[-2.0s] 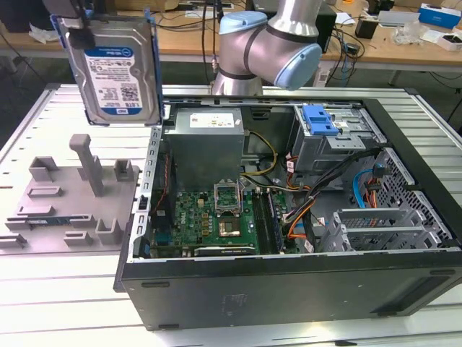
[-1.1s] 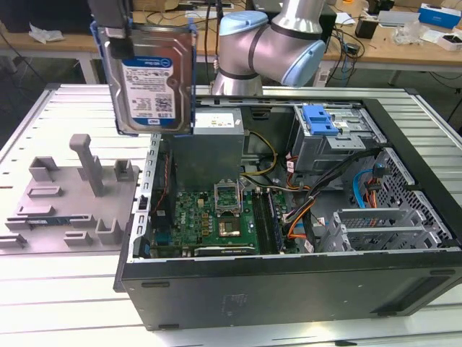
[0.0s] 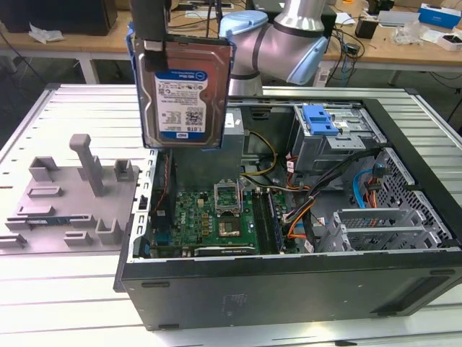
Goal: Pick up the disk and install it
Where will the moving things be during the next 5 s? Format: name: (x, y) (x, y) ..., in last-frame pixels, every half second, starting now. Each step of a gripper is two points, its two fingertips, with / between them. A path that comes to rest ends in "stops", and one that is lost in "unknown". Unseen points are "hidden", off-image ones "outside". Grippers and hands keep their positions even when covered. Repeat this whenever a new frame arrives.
hard disk in blue caddy: (182, 94) (204, 102) (223, 108) (242, 114) (260, 119) (277, 124) (292, 127) (292, 128) (292, 128) (294, 130) (299, 131)
gripper: (157, 57)/(155, 69) (179, 65)/(178, 77) (204, 73)/(205, 86) (218, 77)/(219, 91) (241, 83)/(244, 98) (265, 88)/(270, 102) (273, 89)/(278, 104) (273, 90)/(279, 105) (273, 90)/(279, 105) (273, 89)/(279, 104) (281, 89)/(287, 104)

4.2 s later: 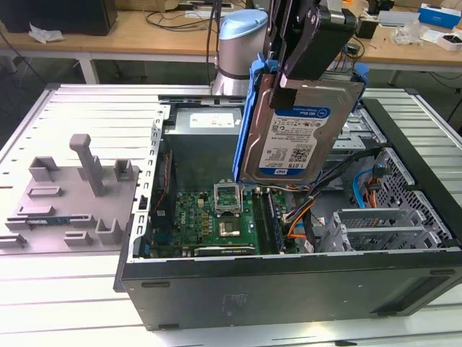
hard disk in blue caddy: (292, 129) (296, 130) (301, 132) (306, 133) (313, 137) (321, 140) (329, 143) (345, 149) (358, 152) (374, 154) (393, 157)
gripper: (273, 90)/(279, 105) (275, 89)/(281, 103) (280, 89)/(286, 104) (281, 93)/(287, 109) (288, 100)/(294, 117) (296, 103)/(303, 120) (308, 107)/(315, 124) (323, 113)/(332, 131) (337, 116)/(347, 134) (353, 118)/(363, 137) (373, 121)/(385, 140)

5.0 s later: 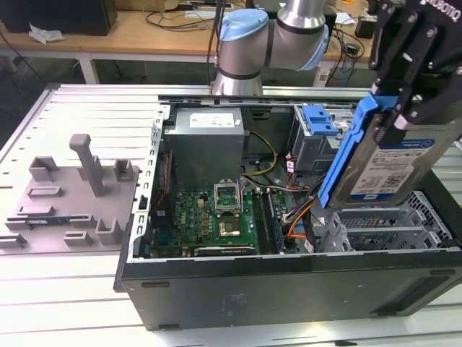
hard disk in blue caddy: (393, 157) (399, 158) (405, 160) (411, 161) (417, 162) (419, 163) (418, 164) (418, 165) (417, 166) stops
gripper: (373, 121)/(385, 140) (386, 124)/(399, 142) (395, 127)/(408, 145) (405, 128)/(418, 147) (406, 129)/(419, 147) (406, 129)/(418, 147) (405, 129)/(417, 147) (404, 130)/(417, 148) (404, 132)/(416, 151) (403, 134)/(416, 153) (404, 136)/(417, 155)

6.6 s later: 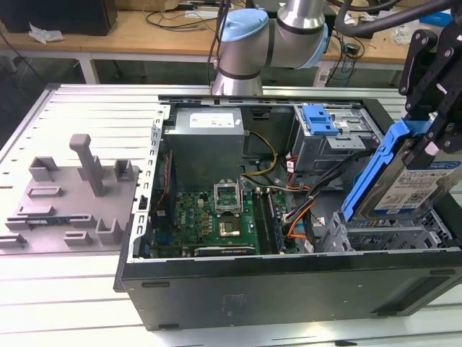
hard disk in blue caddy: (413, 175) (411, 178) (408, 182) (406, 185) (403, 190) (400, 194) (398, 198) (394, 204) (389, 212) (375, 231) (370, 239)
gripper: (402, 143)/(414, 162) (400, 145)/(412, 165) (398, 149)/(410, 168) (395, 154)/(407, 173) (392, 159)/(403, 178) (389, 166)/(400, 185) (386, 171)/(397, 190) (383, 179)/(394, 198) (382, 178)/(395, 202) (379, 166)/(403, 210) (378, 163)/(405, 212)

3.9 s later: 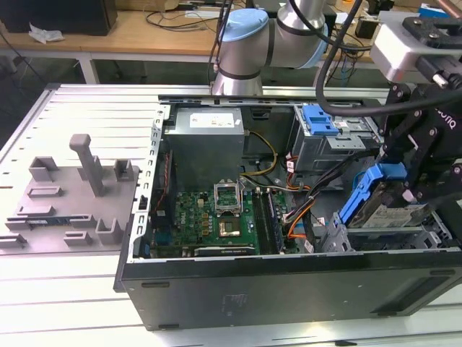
hard disk in blue caddy: (392, 208) (378, 227) (370, 239) stops
gripper: (382, 178)/(394, 202) (379, 168)/(401, 209) (378, 163)/(405, 212) (378, 163)/(405, 212) (378, 163)/(405, 212) (378, 163)/(405, 212) (369, 149)/(394, 192) (365, 144)/(390, 182) (363, 146)/(390, 177) (377, 147)/(395, 165) (383, 149)/(401, 167)

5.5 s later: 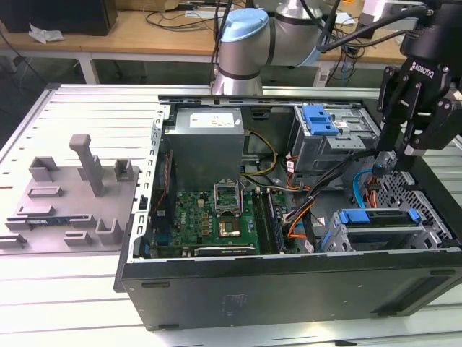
gripper: (385, 150)/(400, 168) (389, 155)/(406, 172) (396, 162)/(408, 171) (398, 157)/(410, 165) (399, 152)/(411, 159) (390, 146)/(401, 152) (387, 149)/(396, 155) (385, 151)/(395, 157) (384, 151)/(393, 156) (385, 151)/(393, 157) (382, 157)/(390, 163)

